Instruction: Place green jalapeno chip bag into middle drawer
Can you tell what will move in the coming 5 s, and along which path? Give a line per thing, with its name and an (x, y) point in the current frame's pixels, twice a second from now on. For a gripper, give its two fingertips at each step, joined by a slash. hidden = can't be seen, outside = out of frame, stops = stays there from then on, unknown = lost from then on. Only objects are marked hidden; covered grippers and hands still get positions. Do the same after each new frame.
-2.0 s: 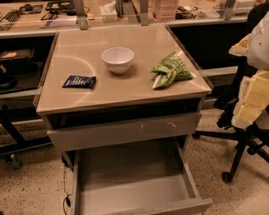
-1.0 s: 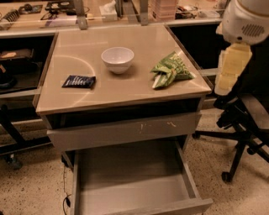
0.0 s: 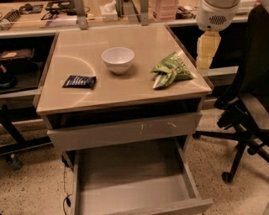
green jalapeno chip bag: (171, 71) (171, 71) (171, 71) (171, 71) (171, 71) (171, 71) (171, 71) (171, 69) (170, 68) stops
robot gripper with yellow fingers: (202, 75)/(200, 64) (194, 72)/(193, 60) (189, 73)/(188, 61) (182, 75)/(181, 63) (173, 76)/(173, 64) (170, 80)/(169, 67) (168, 83)/(168, 69) (169, 81)/(170, 72) (169, 77)/(170, 73) stops

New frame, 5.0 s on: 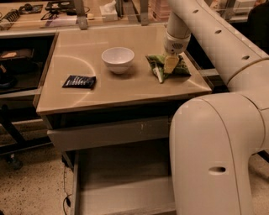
green jalapeno chip bag: (168, 67) (171, 70) (172, 78) (173, 80) (173, 89) (173, 101) (172, 114) (162, 131) (152, 148) (144, 162) (138, 168)
robot gripper with yellow fingers: (168, 75)/(169, 73) (170, 78)/(171, 76) (172, 86)/(173, 84) (173, 88)/(174, 86) (172, 97)/(173, 95) (171, 110)/(172, 108) (170, 123)/(171, 121) (160, 141)/(161, 138) (150, 158)/(151, 156) (141, 171)/(142, 169) (134, 176)/(135, 174)

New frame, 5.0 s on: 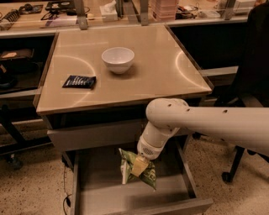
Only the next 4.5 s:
green jalapeno chip bag: (138, 168) (134, 172) (127, 176) (124, 177) (123, 179) (122, 179) (121, 178) (122, 178) (123, 177) (125, 176)
robot gripper with yellow fingers: (134, 176)/(135, 174) (130, 180)/(131, 178) (124, 183)/(125, 181) (121, 184)/(121, 182) (119, 185)/(120, 183) (119, 185)/(119, 183) (117, 184)/(118, 182) (117, 184)/(119, 181) (117, 185)/(119, 178) (116, 185)/(119, 176)

